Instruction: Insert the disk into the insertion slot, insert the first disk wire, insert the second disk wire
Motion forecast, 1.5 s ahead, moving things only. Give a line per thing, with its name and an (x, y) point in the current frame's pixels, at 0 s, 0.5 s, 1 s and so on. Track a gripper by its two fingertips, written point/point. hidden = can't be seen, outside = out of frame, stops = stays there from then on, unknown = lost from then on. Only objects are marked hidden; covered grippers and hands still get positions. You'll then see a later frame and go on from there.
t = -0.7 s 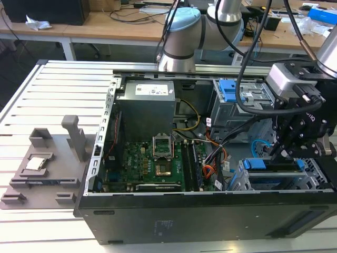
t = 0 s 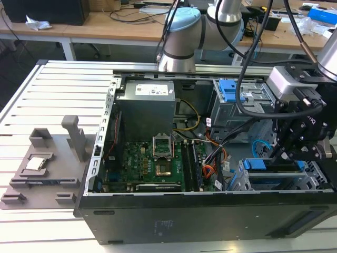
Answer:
gripper: (278, 157)/(279, 160) (277, 157)/(279, 160) (277, 154)/(281, 161) (283, 144)/(287, 150)

